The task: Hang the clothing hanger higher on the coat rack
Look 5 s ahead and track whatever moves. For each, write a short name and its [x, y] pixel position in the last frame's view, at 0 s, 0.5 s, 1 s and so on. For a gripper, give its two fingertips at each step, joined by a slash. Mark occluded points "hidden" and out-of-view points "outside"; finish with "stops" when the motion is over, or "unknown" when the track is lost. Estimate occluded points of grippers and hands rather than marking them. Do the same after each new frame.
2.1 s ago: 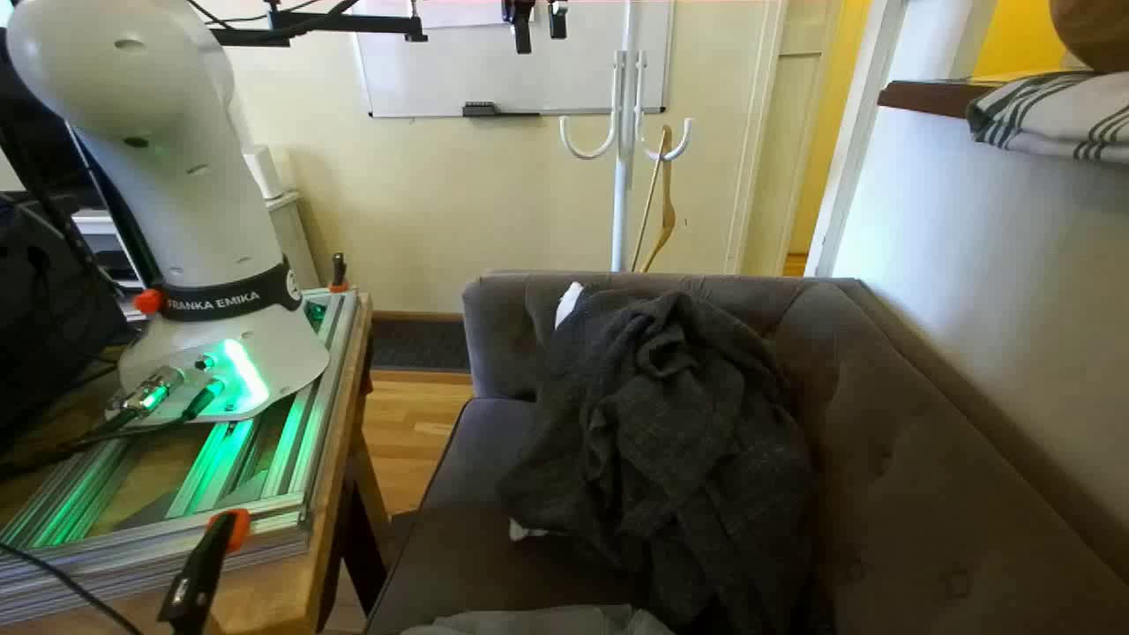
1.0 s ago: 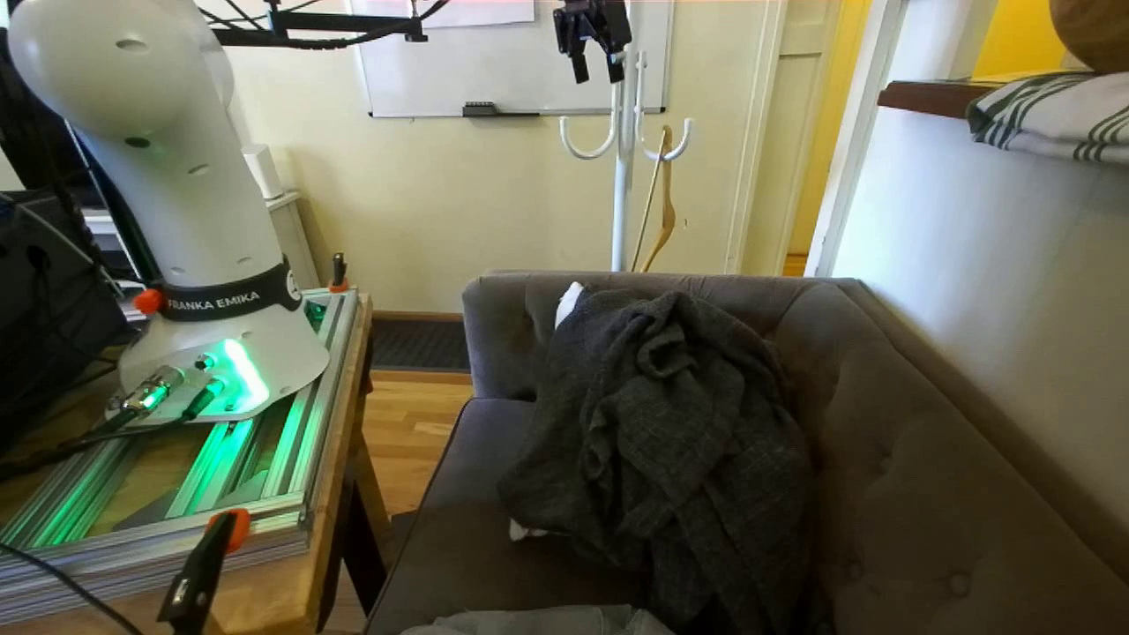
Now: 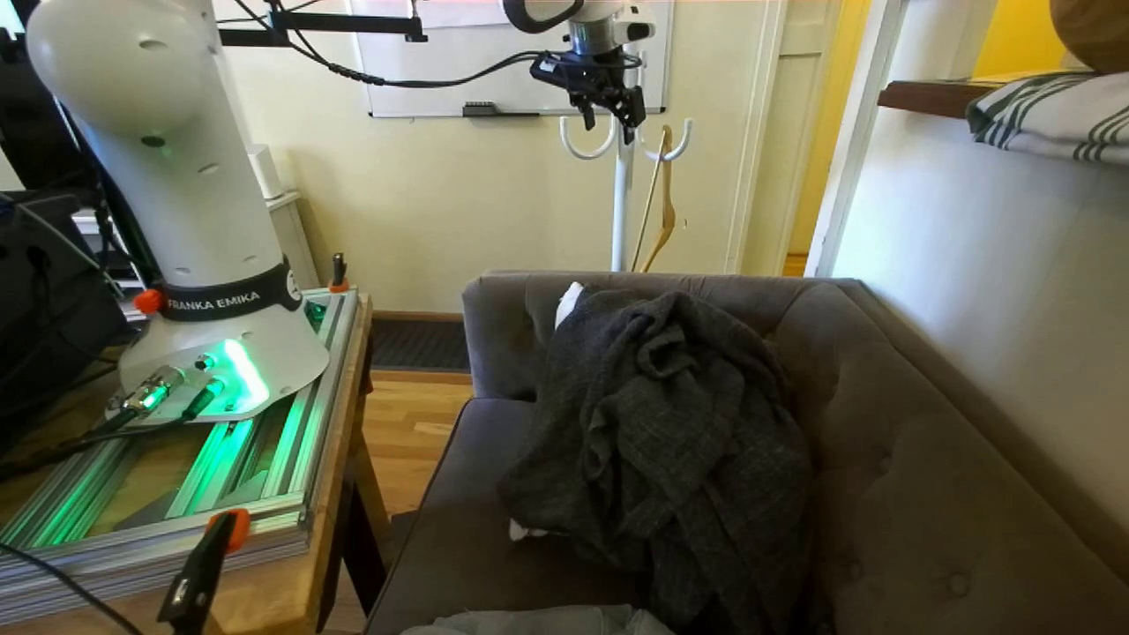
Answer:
gripper: [629, 142]/[594, 128] [632, 156]/[597, 143] [642, 192]/[609, 180] [648, 193]/[615, 183] [651, 189]/[618, 179] [653, 188]/[619, 178] [666, 190]/[632, 181] [668, 193]/[643, 186] stops

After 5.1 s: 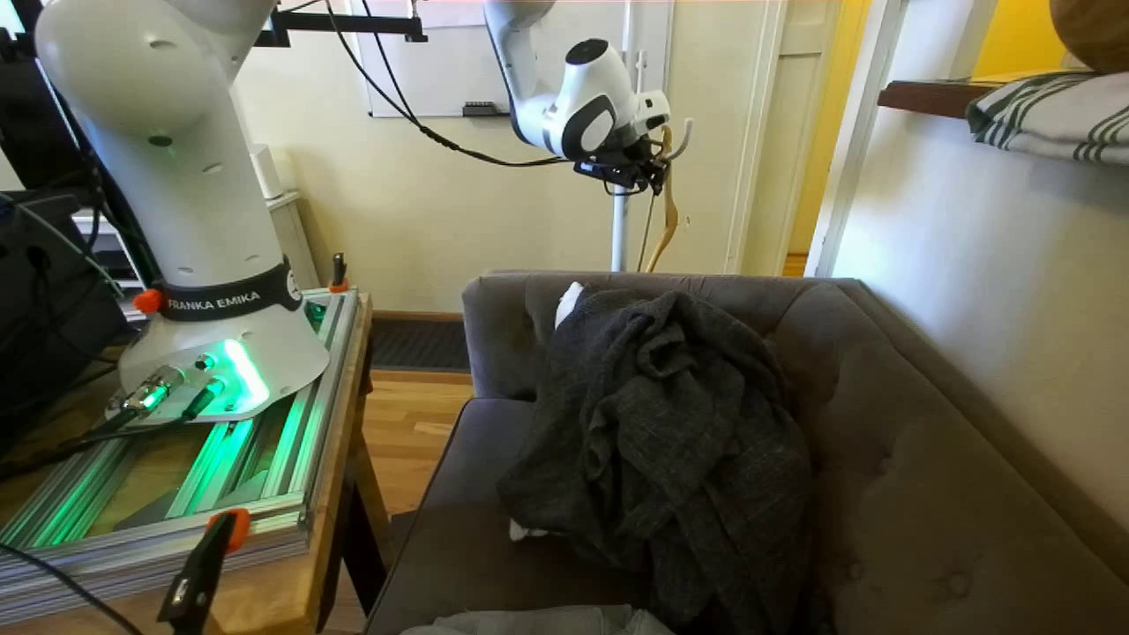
wooden clothes hanger: [660, 206] [656, 206] [652, 205] [659, 200] [672, 192] [685, 183] [701, 166] [724, 146] [731, 124] [730, 81] [734, 44]
gripper: [660, 192]/[646, 188] [657, 193]/[651, 191] [654, 192]/[650, 191] [655, 182]/[651, 181] [664, 177]/[660, 176] [680, 162]/[676, 161] [690, 140]/[686, 140] [715, 116]/[711, 116] [717, 94]/[713, 94] [711, 60]/[707, 61] outside

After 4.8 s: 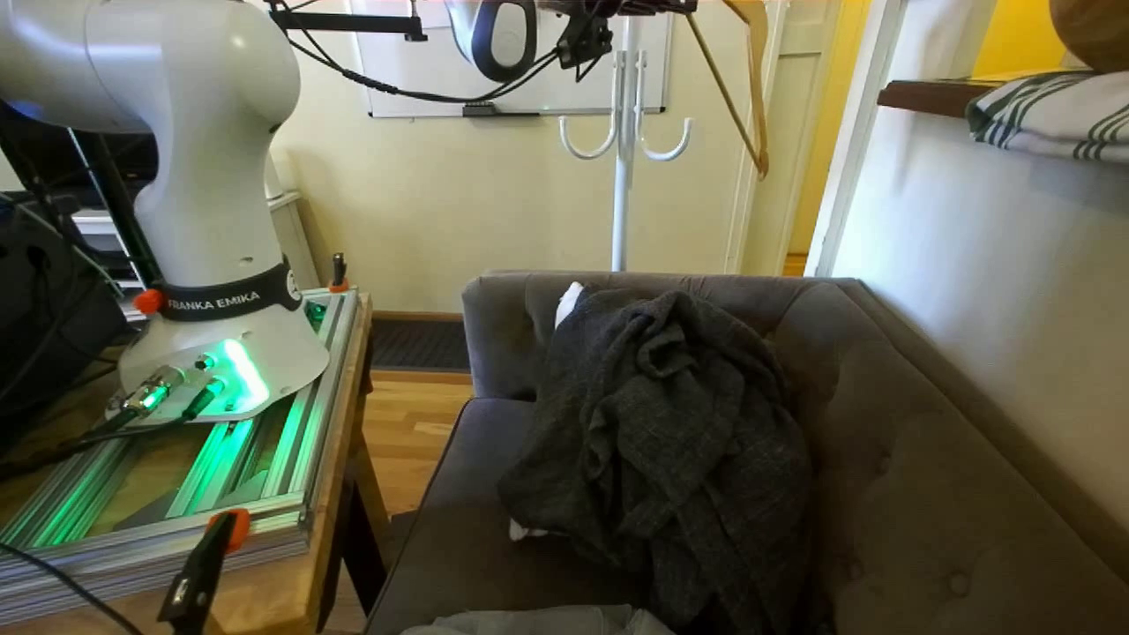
wooden clothes hanger: [734, 44] hidden hidden hidden hidden hidden [720, 5] [710, 10] [693, 12] [685, 11] [677, 6]
gripper: [697, 5]/[692, 6] outside outside outside outside outside outside outside outside outside [664, 42]/[620, 31]

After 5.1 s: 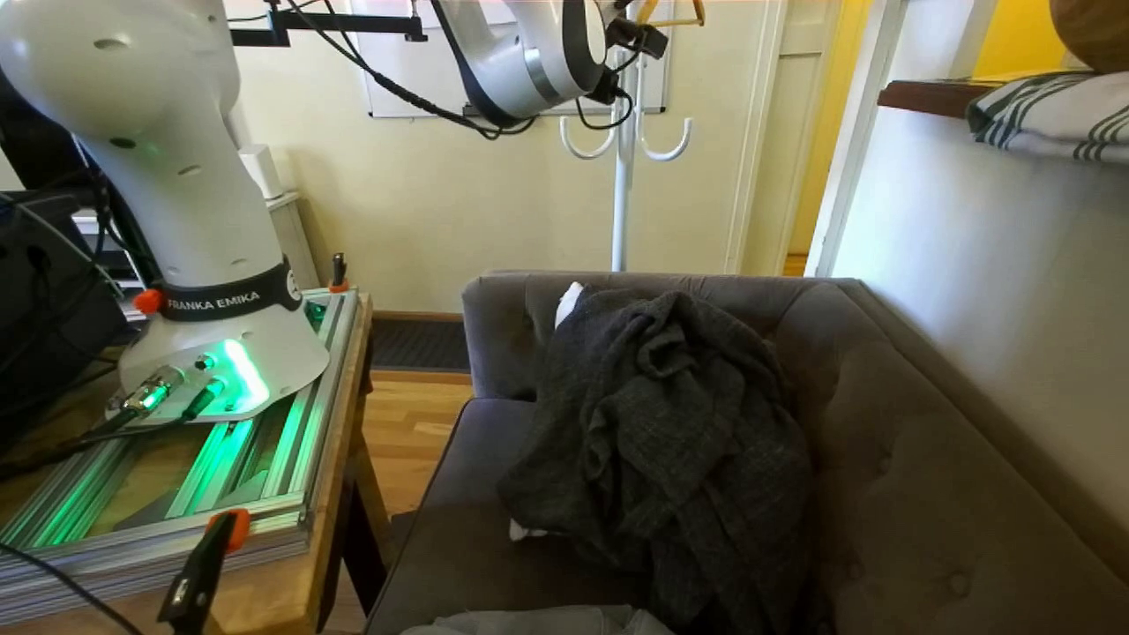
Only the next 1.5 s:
gripper: [658, 54]/[614, 41] [601, 120]/[563, 98] [545, 184]/[512, 156] [522, 247]/[495, 218]

